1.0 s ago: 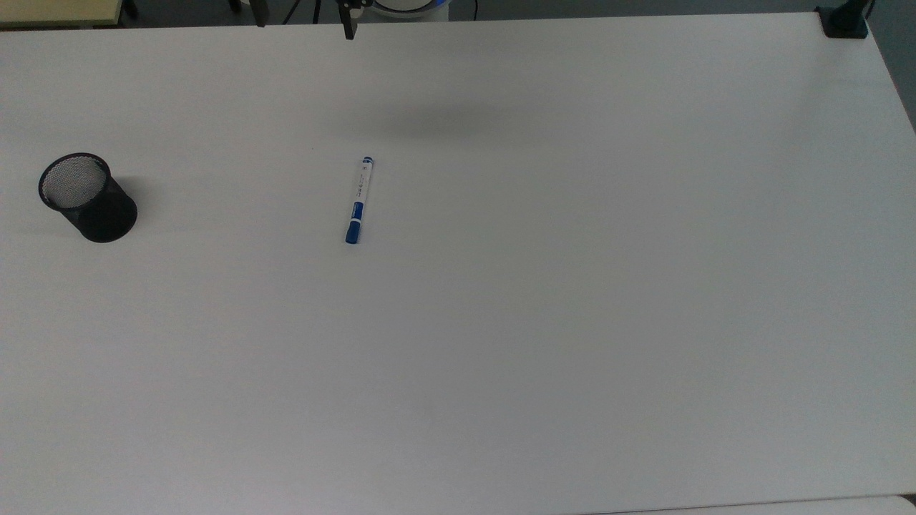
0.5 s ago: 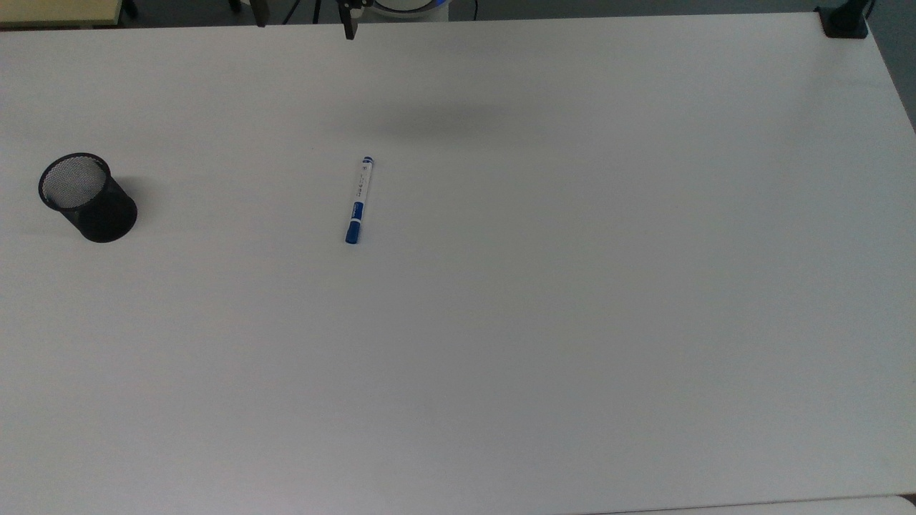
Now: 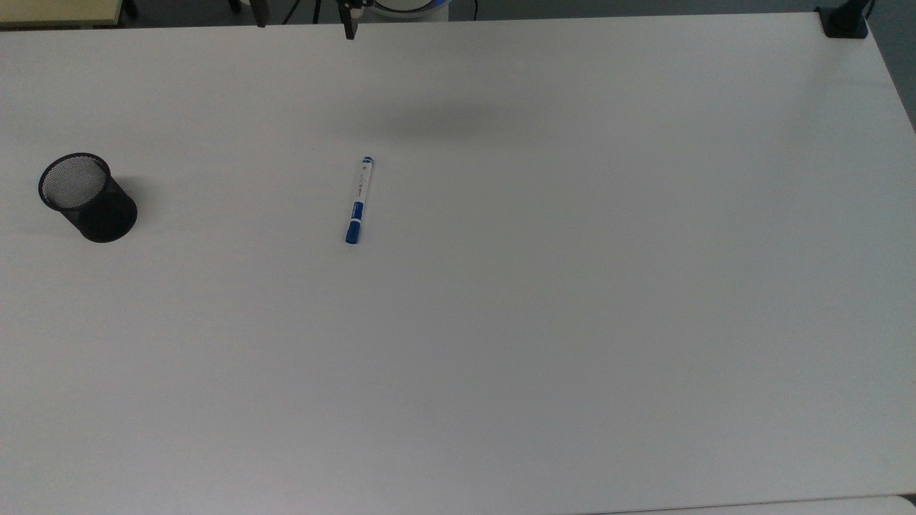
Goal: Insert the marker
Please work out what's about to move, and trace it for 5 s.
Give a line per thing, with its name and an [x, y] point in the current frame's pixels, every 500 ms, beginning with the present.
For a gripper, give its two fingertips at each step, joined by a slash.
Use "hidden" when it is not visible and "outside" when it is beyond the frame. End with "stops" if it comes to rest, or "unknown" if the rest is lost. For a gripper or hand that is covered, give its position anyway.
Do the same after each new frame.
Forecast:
blue and white marker: [359, 200] [359, 200] [359, 200] [359, 200] [359, 201] [360, 203] [307, 193] [154, 158] [59, 170] [43, 181] [65, 192]
gripper: [267, 25]/[347, 34] [262, 47]/[341, 46] [274, 125]/[345, 133] [305, 192]/[368, 206] [327, 226]/[368, 238] [348, 243]/[359, 247] [297, 237]/[309, 242] [112, 181]/[126, 187] [17, 188]/[30, 194] outside/[10, 205] [17, 216]/[31, 223]

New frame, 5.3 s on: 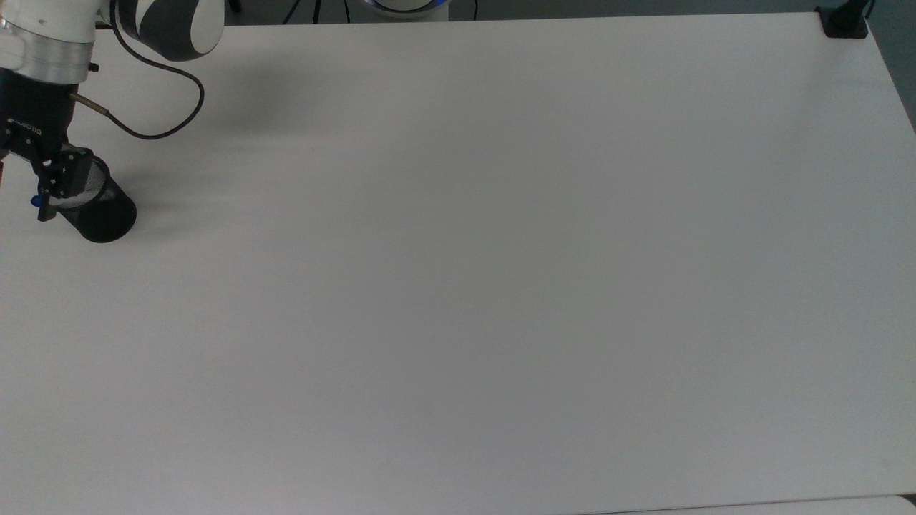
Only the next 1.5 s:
gripper: outside/[41, 222] [30, 159]/[96, 191] [202, 57]/[273, 82] [275, 46]/[348, 61]

